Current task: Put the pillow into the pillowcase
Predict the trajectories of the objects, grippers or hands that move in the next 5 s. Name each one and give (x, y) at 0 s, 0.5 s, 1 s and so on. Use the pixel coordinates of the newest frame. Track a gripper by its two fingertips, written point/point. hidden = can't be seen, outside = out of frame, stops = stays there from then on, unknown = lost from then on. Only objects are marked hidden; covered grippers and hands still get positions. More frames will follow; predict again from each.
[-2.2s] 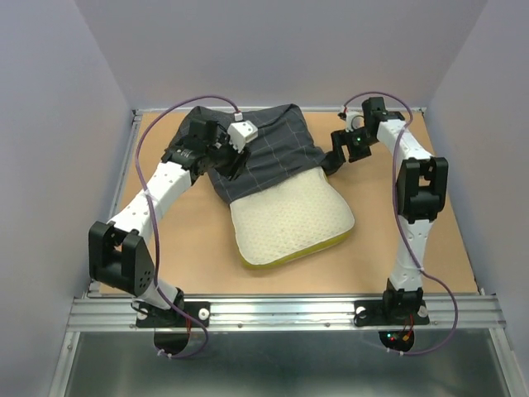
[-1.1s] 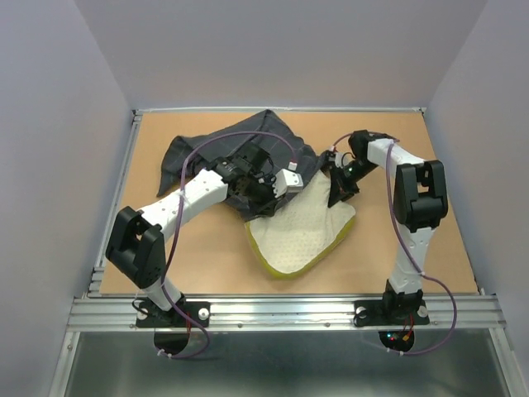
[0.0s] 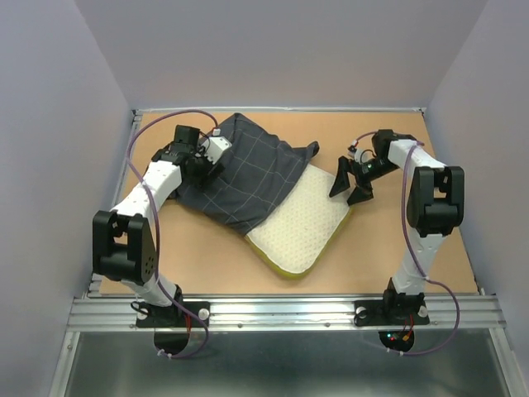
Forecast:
cream pillow with yellow band: (277, 206) (274, 207) (274, 207) (277, 205) (275, 206) (281, 191) (286, 177) (286, 176) (288, 178) (288, 170) (293, 164)
dark grey checked pillowcase: (235, 172) (233, 172) (232, 170) (222, 168) (222, 168) (243, 158) (253, 152) (252, 149) (252, 148) (251, 137) (241, 129)
robot's left gripper: (192, 170)/(208, 185) (192, 156)/(195, 159) (182, 98)/(205, 112) (304, 137)/(321, 151) (304, 149)/(309, 152) (351, 170)/(351, 170) (295, 127)/(309, 138) (200, 175)/(222, 190) (199, 187)/(217, 207) (218, 194)/(230, 217) (236, 168)/(253, 183)
robot's right gripper: (329, 196)/(345, 204) (335, 205)/(335, 205) (336, 204)/(336, 204) (328, 188)/(346, 197) (327, 197)/(339, 206) (333, 192)/(333, 192) (337, 177)/(354, 185) (286, 204)/(303, 183) (274, 236)/(286, 215) (277, 199)/(278, 199) (273, 175)/(274, 174)

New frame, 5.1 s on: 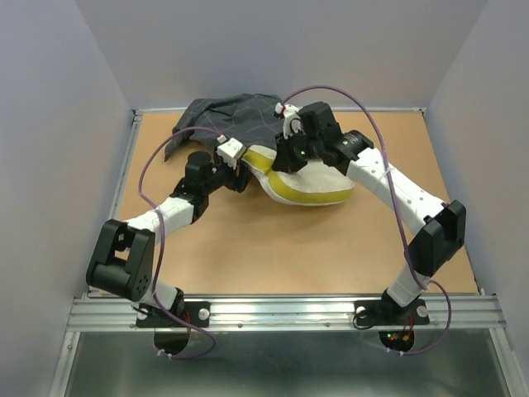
cream pillow with yellow band: (294, 163) (296, 160) (288, 167) (274, 168) (269, 171) (246, 186) (236, 184) (235, 180) (239, 192) (254, 203) (265, 198)
dark grey checked pillowcase: (239, 127) (235, 126) (225, 138) (210, 153) (213, 158) (188, 174) (175, 189) (176, 187) (186, 194) (206, 193) (214, 180)
robot's left gripper: (239, 163)/(253, 174) (272, 162)/(272, 162) (259, 206)/(259, 206) (255, 205)/(255, 205) (233, 202)/(233, 202) (266, 219)/(266, 219) (261, 218)/(261, 218) (254, 233)/(254, 237) (221, 177)/(229, 185) (242, 177)/(250, 182) (281, 124)/(296, 139)
robot's right gripper: (273, 167)/(274, 166) (275, 159)/(276, 158) (271, 177)/(272, 177) (260, 185)/(278, 181) (310, 175)/(328, 163) (271, 210)/(271, 210) (262, 196)/(269, 187) (288, 159)/(303, 157) (292, 186)/(293, 186) (303, 217)/(314, 219) (339, 196)/(357, 209)

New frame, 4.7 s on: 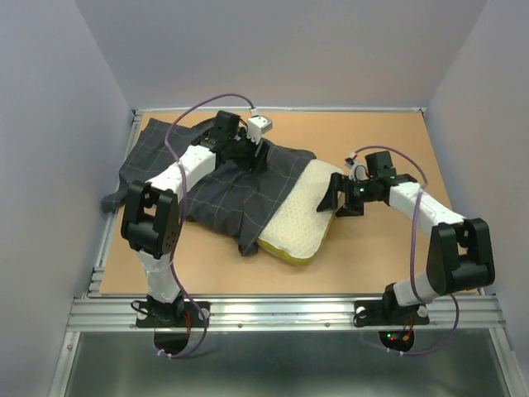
cream pillow with yellow band: (264, 198) (266, 198) (266, 196) (266, 196) (267, 190) (274, 174) (276, 179) (277, 195) (276, 203) (277, 202) (277, 195)
dark grey checked pillowcase: (214, 181) (213, 179) (213, 178) (214, 176) (228, 163) (253, 144) (254, 150) (239, 172) (231, 182) (237, 179) (243, 169)
robot's left gripper: (254, 159)/(266, 169) (302, 131)/(317, 145) (301, 148)/(313, 157) (300, 152)/(307, 157) (340, 158)/(340, 158) (333, 156)/(342, 164) (258, 158)/(264, 165) (293, 180)/(300, 194) (272, 134)/(287, 143) (290, 152)/(290, 152) (320, 160)/(327, 165)
robot's right gripper: (315, 210)/(333, 216) (336, 196)/(353, 211) (330, 190)/(340, 200) (327, 192)/(334, 199) (321, 196)/(325, 200) (327, 193)/(329, 195) (331, 200)/(333, 201) (336, 201)/(349, 207) (333, 202)/(347, 212) (331, 206)/(335, 209) (332, 204)/(335, 206)

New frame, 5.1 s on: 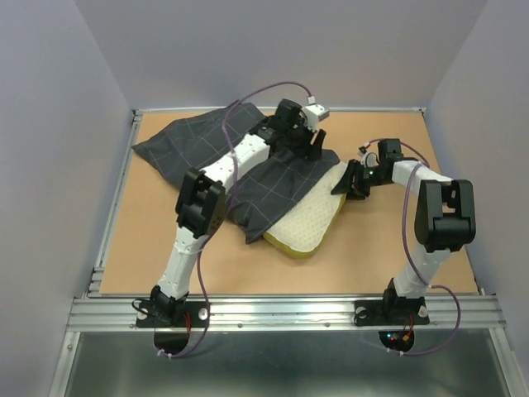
cream pillow with yellow band: (277, 191) (279, 187) (280, 187) (281, 192) (297, 175) (278, 197) (296, 177) (303, 168) (302, 168) (302, 165) (301, 154)
dark grey checked pillowcase: (241, 165) (241, 164) (242, 165) (253, 173) (280, 151) (234, 202) (261, 161) (273, 143) (272, 144) (271, 142) (265, 137)
robot's left gripper: (310, 148)/(322, 157) (197, 181)/(214, 194) (214, 200)/(223, 207) (276, 221)/(276, 221) (269, 183)/(269, 183) (280, 230)/(280, 230) (278, 180)/(278, 180) (245, 179)/(251, 195) (239, 199)/(249, 221) (254, 207)/(264, 227) (259, 196)/(267, 215)
robot's right gripper: (331, 193)/(338, 198) (333, 197)/(348, 208) (325, 209)/(334, 217) (328, 210)/(328, 210) (329, 206)/(329, 206) (326, 194)/(327, 194) (336, 195)/(337, 196) (335, 194)/(336, 195) (328, 202)/(342, 218) (315, 211)/(315, 212) (313, 188)/(313, 189)

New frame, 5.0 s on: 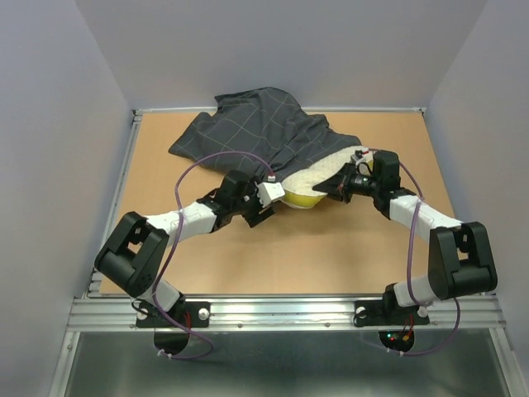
cream pillow with yellow band: (301, 155) (301, 151) (277, 162) (259, 171) (248, 173) (249, 173) (261, 173) (271, 167) (272, 166) (272, 164) (270, 161)
dark grey checked pillowcase: (265, 137) (264, 136) (240, 153) (220, 164) (211, 156) (212, 157) (255, 146) (266, 139) stops
robot's left gripper: (259, 196)/(267, 215) (279, 194)/(279, 194) (292, 204)/(292, 204) (275, 213)/(275, 213) (237, 227)/(237, 240) (203, 189)/(216, 202) (215, 175)/(226, 182) (250, 145)/(260, 175) (305, 207)/(301, 233) (304, 207)/(304, 207) (299, 204)/(299, 204)
robot's right gripper: (313, 188)/(313, 189) (312, 177)/(312, 178) (296, 175)/(296, 176) (289, 185)/(298, 193) (306, 202)/(324, 196) (304, 171)/(319, 169) (306, 205)/(308, 206) (335, 186)/(357, 182) (341, 193)/(361, 190) (342, 196)/(361, 195) (330, 188)/(343, 185)

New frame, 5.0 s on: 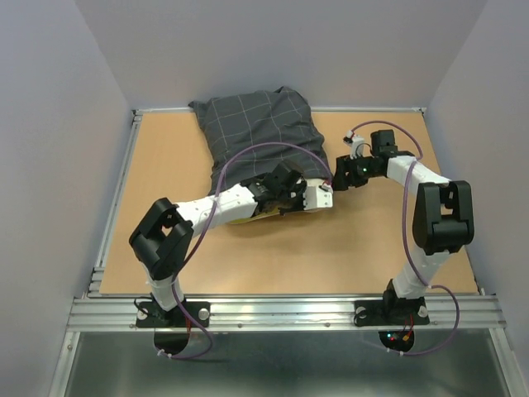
cream pillow with yellow band: (269, 161) (269, 160) (277, 158) (285, 155) (291, 154) (292, 157) (294, 158) (292, 158) (283, 158) (278, 145) (287, 100)
dark grey checked pillowcase: (264, 137) (264, 137) (274, 140) (287, 143) (297, 145) (298, 143) (298, 142) (296, 142) (291, 143) (288, 134) (296, 98)
robot's left gripper: (299, 203)/(299, 203) (298, 200)/(298, 200) (299, 200)/(299, 200) (302, 180)/(302, 180) (300, 167)/(310, 175) (244, 159)/(255, 177) (251, 172)/(260, 191) (280, 162)/(287, 181) (222, 160)/(231, 177) (221, 171)/(221, 171) (214, 44)/(214, 44)
robot's right gripper: (329, 188)/(341, 185) (328, 199)/(340, 192) (331, 187)/(331, 187) (336, 192)/(336, 192) (341, 203)/(341, 203) (341, 200)/(341, 200) (341, 204)/(341, 204) (341, 203)/(341, 203) (342, 202)/(342, 202) (337, 200)/(337, 200) (390, 72)/(390, 72)

